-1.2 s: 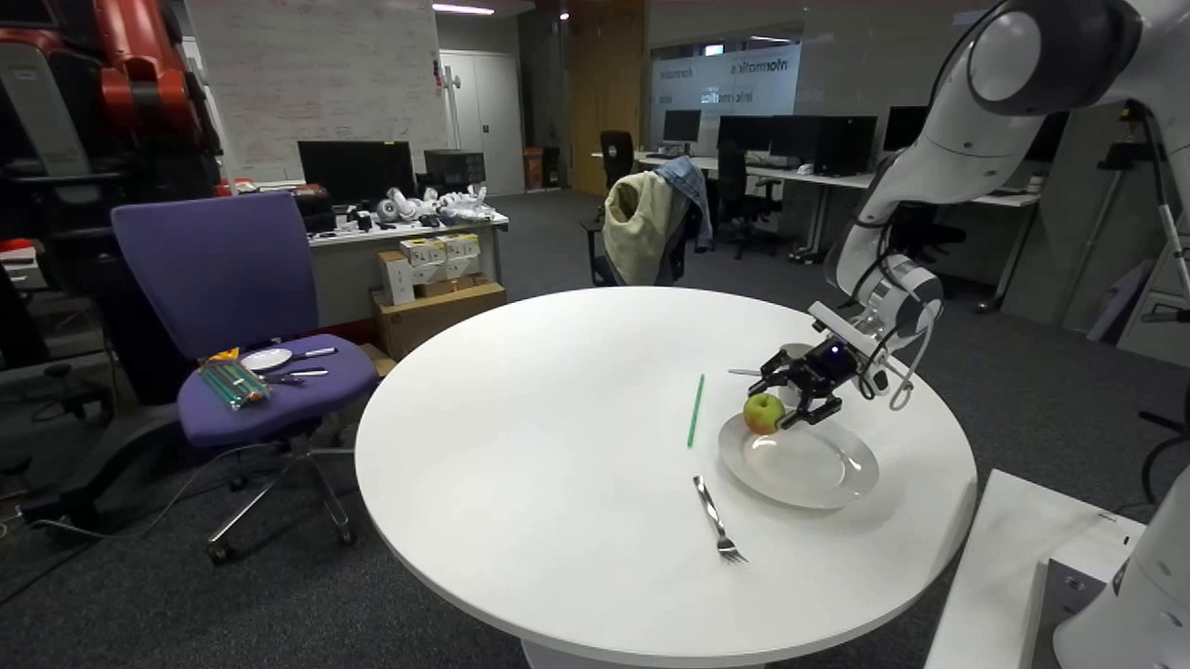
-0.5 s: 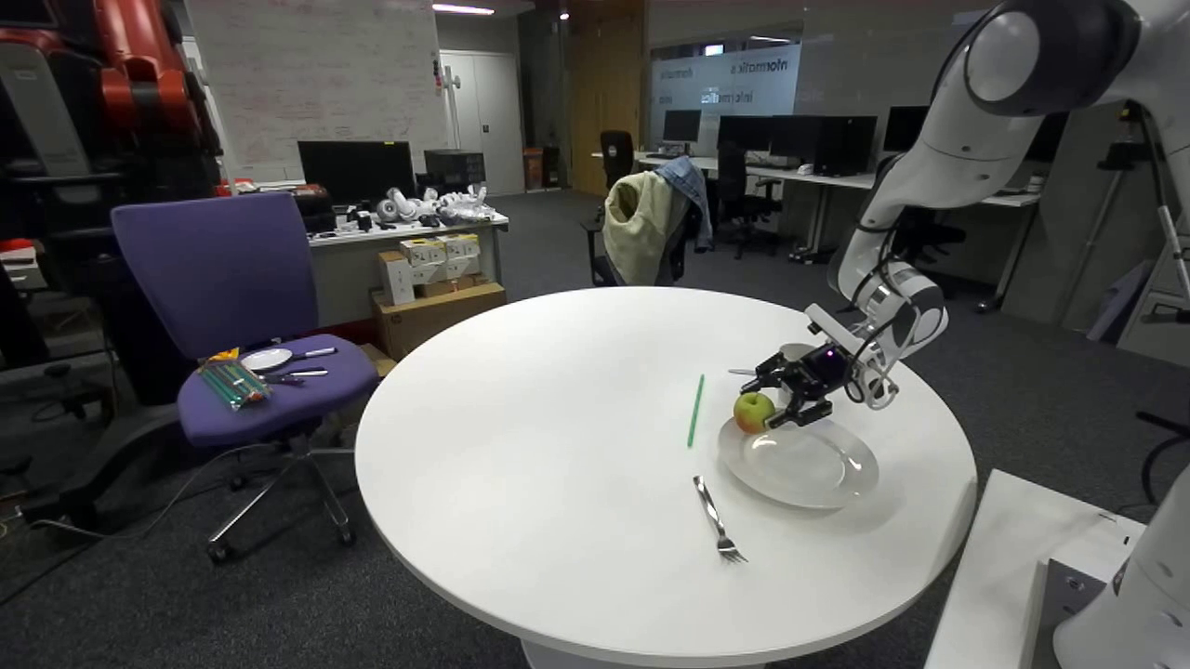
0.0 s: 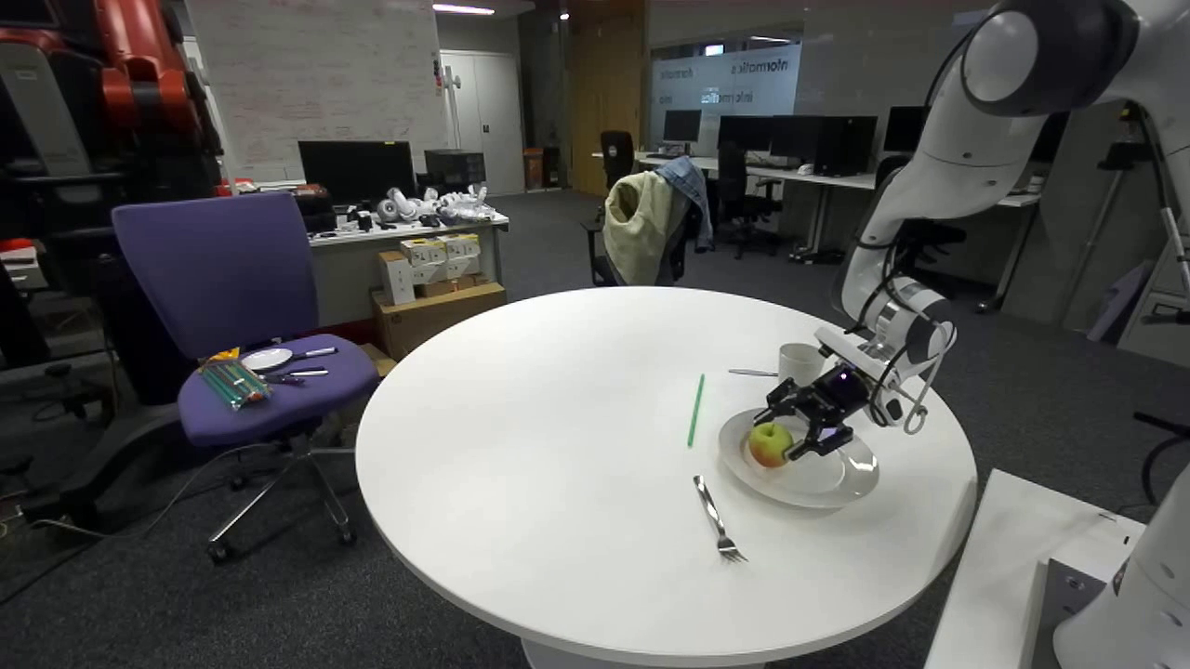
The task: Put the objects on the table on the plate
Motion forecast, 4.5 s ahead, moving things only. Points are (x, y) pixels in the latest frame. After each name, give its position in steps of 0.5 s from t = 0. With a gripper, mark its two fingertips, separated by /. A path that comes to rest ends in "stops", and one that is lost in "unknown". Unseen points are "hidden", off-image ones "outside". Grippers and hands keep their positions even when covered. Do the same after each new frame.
green-red apple: (770, 444) (798, 446) stops
gripper: (786, 459)/(758, 431) (815, 461)/(787, 433) (807, 455)/(779, 426) (804, 455)/(768, 418) (805, 457)/(767, 419) (791, 436)/(750, 400) (783, 425)/(741, 389) (784, 419)/(740, 387) (772, 411)/(720, 394) (759, 408)/(704, 417)

